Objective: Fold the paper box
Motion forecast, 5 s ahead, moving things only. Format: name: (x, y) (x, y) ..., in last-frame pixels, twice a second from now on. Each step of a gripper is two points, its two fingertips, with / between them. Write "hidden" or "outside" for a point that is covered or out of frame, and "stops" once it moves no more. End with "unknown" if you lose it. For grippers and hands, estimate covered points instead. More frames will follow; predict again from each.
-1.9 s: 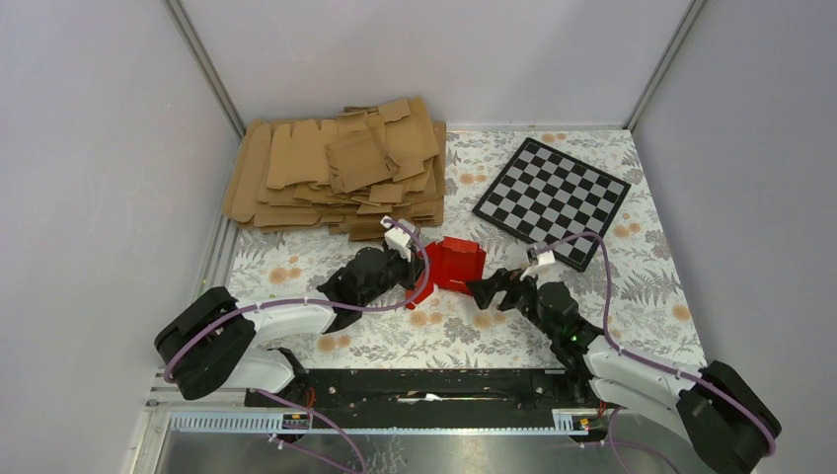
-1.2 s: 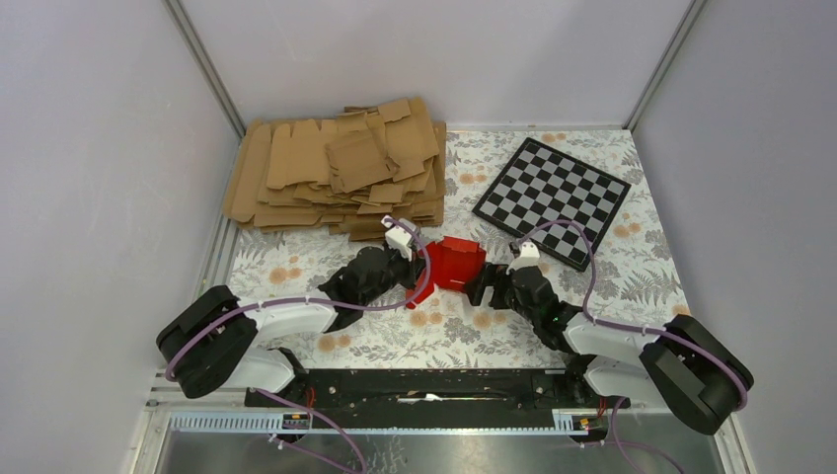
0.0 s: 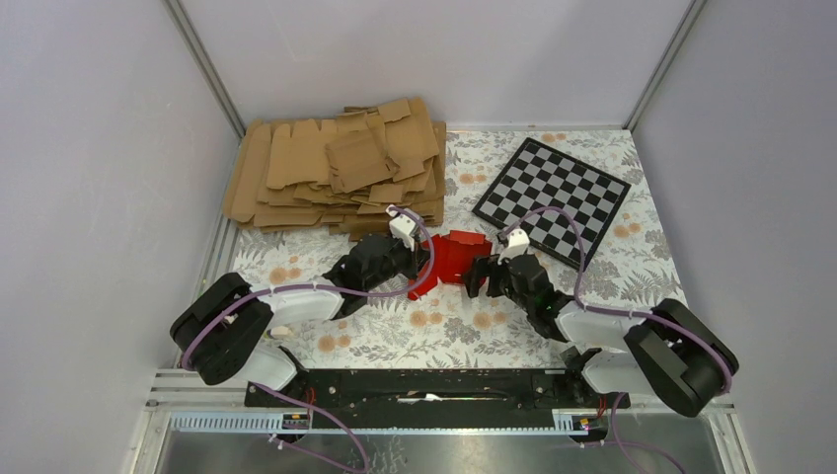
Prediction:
robot's right gripper: (463, 274)/(492, 267) (457, 282)/(478, 274) (454, 283)/(473, 275) (451, 284)/(471, 275) (448, 286)/(474, 273) (463, 288)/(493, 280) (468, 292)/(492, 289) (467, 292)/(487, 290) (461, 295)/(485, 290) (464, 288)/(489, 286) (471, 294)/(491, 292)

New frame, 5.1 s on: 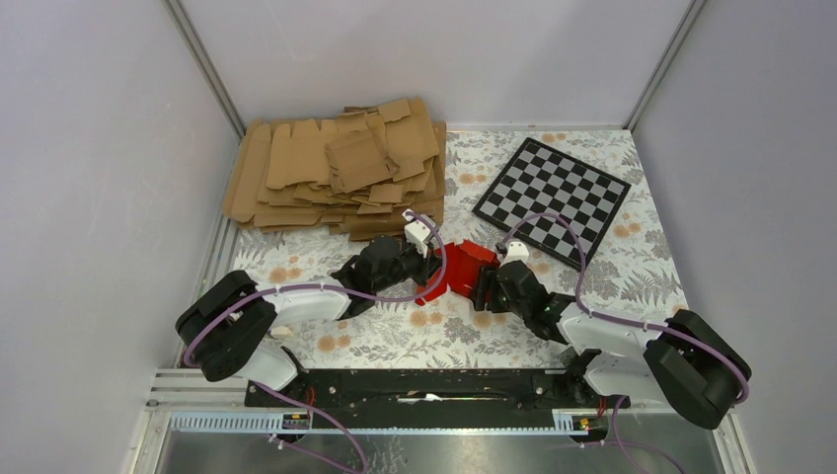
red paper box: (460, 271) (460, 271) (459, 272) (459, 272) (455, 269) (442, 259) (443, 254) stops
robot's left gripper: (446, 259)/(446, 259) (446, 259)/(446, 259) (445, 259)/(446, 259) (446, 259)/(446, 259) (443, 257)/(443, 257) (428, 252)/(428, 252) (430, 249)/(430, 250) stops
robot's right gripper: (471, 294)/(492, 292) (465, 299)/(487, 294) (470, 299)/(490, 296) (468, 300)/(488, 298) (476, 290)/(482, 289) (465, 268)/(466, 268) (464, 259)/(466, 259) (453, 267)/(465, 265) (441, 272)/(464, 265) (448, 271)/(462, 267) (449, 266)/(460, 264)

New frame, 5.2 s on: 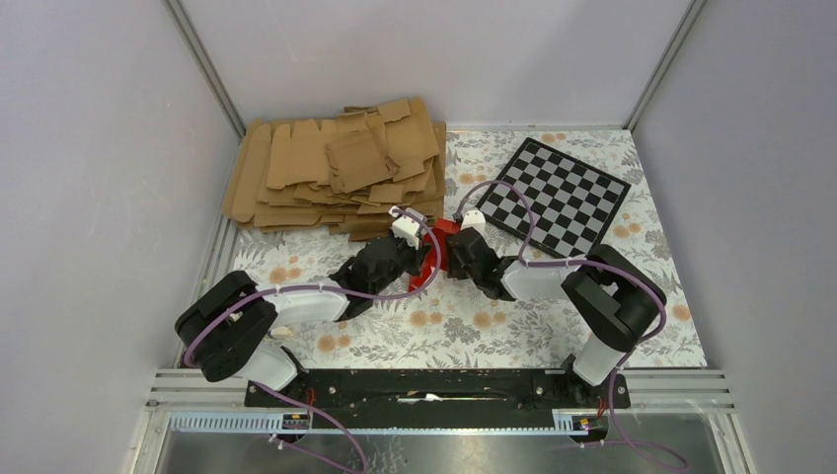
red paper box: (437, 250) (436, 251) (437, 252) (443, 254) (444, 256) (443, 256) (442, 256) (447, 258) (459, 259) (442, 279) (440, 275)
robot's left gripper: (431, 245)/(431, 245) (434, 245)/(434, 245) (435, 246)/(435, 246) (438, 249)/(438, 249) (438, 249)/(438, 249) (438, 249)/(438, 249) (438, 249)/(438, 249) (439, 249)/(439, 250) (450, 246)/(451, 246) (421, 247)/(441, 258) (384, 231)/(422, 245)
robot's right gripper: (448, 262)/(461, 260) (449, 259)/(467, 256) (453, 260)/(471, 257) (469, 266)/(473, 266) (467, 269)/(479, 267) (465, 269)/(477, 268) (465, 269)/(478, 268) (455, 266)/(489, 259) (471, 259)/(506, 249) (470, 278)/(504, 266) (466, 287)/(499, 276)

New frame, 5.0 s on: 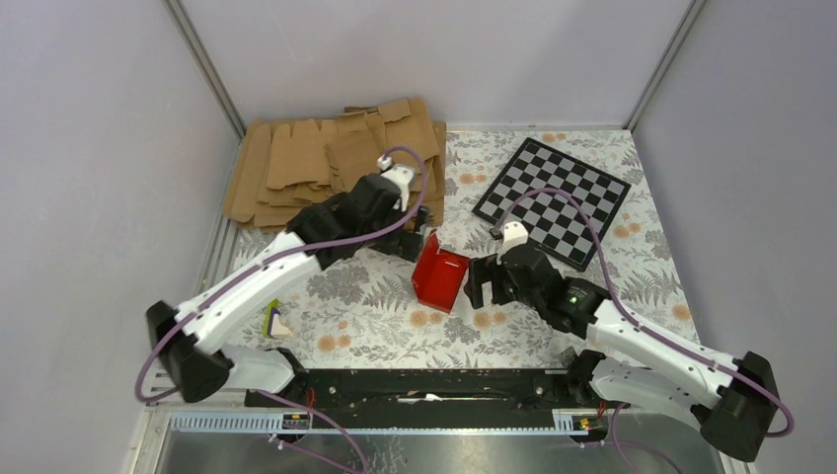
red paper box: (439, 275) (439, 275) (439, 275) (436, 281) (429, 292) (422, 303) (409, 306) stops
robot's left gripper: (382, 233)/(420, 246) (357, 286)/(393, 279) (395, 323)/(426, 310) (418, 325)/(445, 312) (407, 310)/(428, 295) (387, 296)/(411, 285) (384, 283)/(410, 276) (371, 292)/(398, 284) (361, 313)/(386, 304) (363, 308)/(388, 299) (362, 305)/(388, 296)
robot's right gripper: (466, 288)/(499, 276) (457, 298)/(488, 287) (463, 294)/(494, 286) (461, 292)/(491, 287) (462, 274)/(472, 275) (456, 287)/(461, 289) (456, 283)/(486, 285) (444, 286)/(475, 282) (437, 284)/(467, 279) (423, 296)/(451, 291) (452, 316)/(481, 312)

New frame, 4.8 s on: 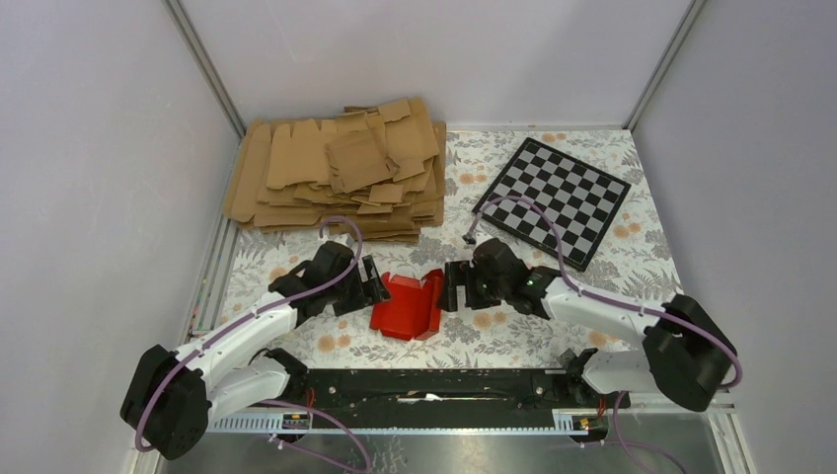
red paper box: (407, 306) (400, 306) (396, 306) (409, 306) (418, 305) (427, 295) (447, 273) stops
robot's left gripper: (362, 305)/(388, 296) (362, 305)/(388, 296) (362, 305)/(388, 296) (362, 304)/(388, 296) (372, 302)/(398, 294) (403, 293)/(403, 293) (436, 254)/(436, 254) (430, 233)/(446, 258) (408, 214)/(439, 238) (382, 293)/(414, 295) (406, 304)/(425, 302)
robot's right gripper: (438, 304)/(467, 300) (451, 312)/(480, 307) (413, 284)/(443, 282) (430, 310)/(462, 308) (446, 317)/(477, 315) (447, 318)/(479, 315) (466, 289)/(499, 283) (481, 286)/(515, 287) (475, 264)/(502, 271) (471, 255)/(488, 260) (465, 265)/(474, 269)

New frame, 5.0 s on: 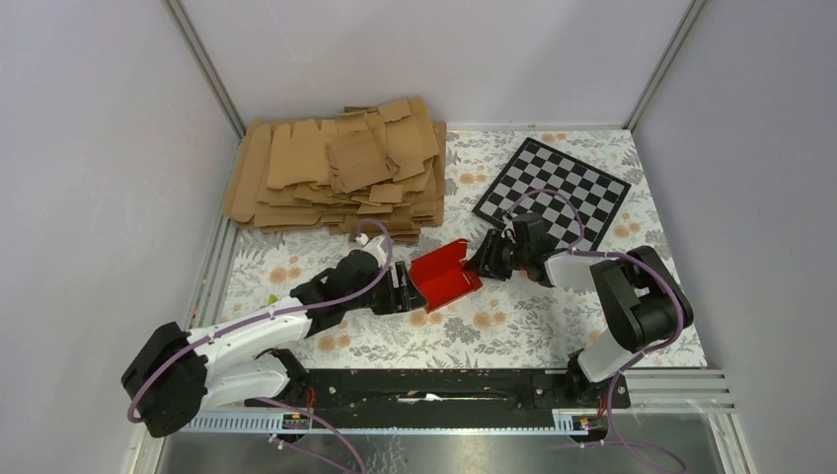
robot's right gripper: (465, 267)/(474, 271) (463, 272)/(471, 275) (458, 282)/(466, 283) (456, 285)/(466, 286) (460, 292)/(470, 292) (451, 286)/(475, 287) (477, 277)/(496, 283) (480, 295)/(490, 299) (474, 294)/(479, 297) stops

